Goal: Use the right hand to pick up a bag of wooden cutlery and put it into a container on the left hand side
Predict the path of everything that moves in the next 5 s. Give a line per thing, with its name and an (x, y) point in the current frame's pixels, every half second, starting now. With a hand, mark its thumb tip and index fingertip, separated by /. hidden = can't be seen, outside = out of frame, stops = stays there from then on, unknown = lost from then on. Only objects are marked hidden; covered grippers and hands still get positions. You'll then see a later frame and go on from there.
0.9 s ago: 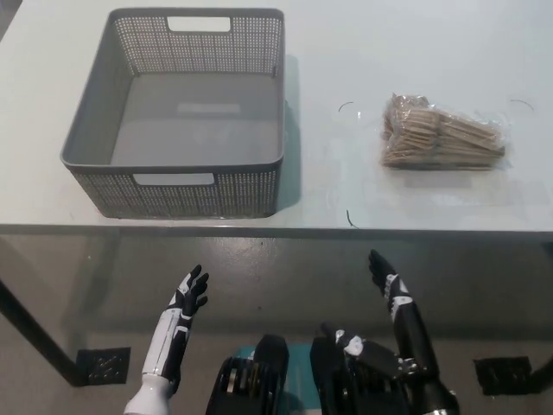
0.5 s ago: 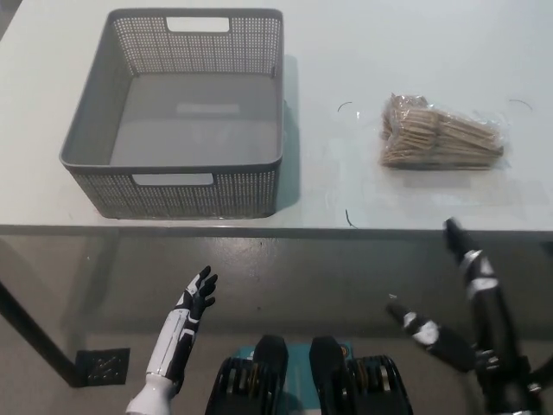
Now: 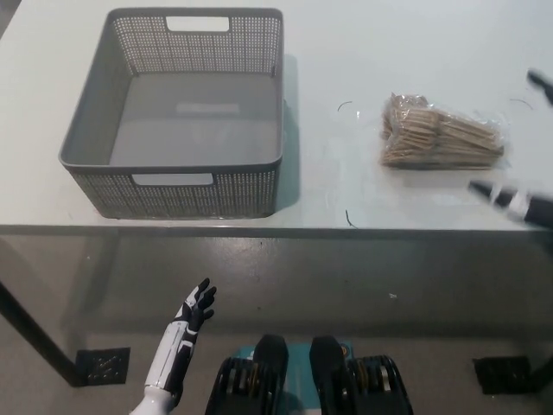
left hand: (213, 312)/(208, 278) (213, 316)/(208, 282) (215, 320)/(210, 286) (217, 322)/(213, 288) (217, 323)/(213, 289) (219, 324)/(216, 290) (220, 324)/(217, 290) (221, 322)/(219, 289) (225, 320)/(223, 287) (224, 314)/(223, 282) (223, 312)/(223, 280)
right hand: (470, 184)/(529, 73) (461, 101)/(512, 27) (459, 68)/(483, 8) (469, 97)/(472, 44) (469, 117)/(470, 71) (462, 130)/(462, 91) (458, 141)/(460, 103) (453, 143)/(455, 105) (431, 157)/(438, 111) (430, 156)/(435, 115) (428, 139)/(436, 97)

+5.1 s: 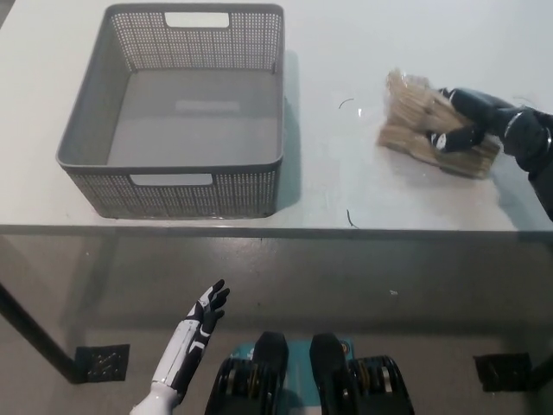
clear bag of wooden cutlery: (437, 126) (417, 29) (348, 0) (216, 12) (189, 63) (204, 144) stops
left hand: (223, 312)/(223, 280) (224, 308)/(224, 276) (225, 312)/(226, 280) (228, 317)/(230, 285) (230, 317)/(233, 285) (232, 317)/(236, 286) (234, 315)/(239, 285) (233, 315)/(239, 285) (226, 307)/(231, 277) (220, 300)/(224, 270) (221, 302)/(222, 271)
right hand: (427, 135)/(436, 93) (417, 35)/(446, 0) outside (201, 5)/(223, 0) (182, 27)/(209, 0) (222, 28)/(256, 0) (302, 5)/(338, 0) (342, 119)/(373, 51) (372, 303)/(415, 226) (379, 342)/(422, 278) (364, 337)/(407, 275)

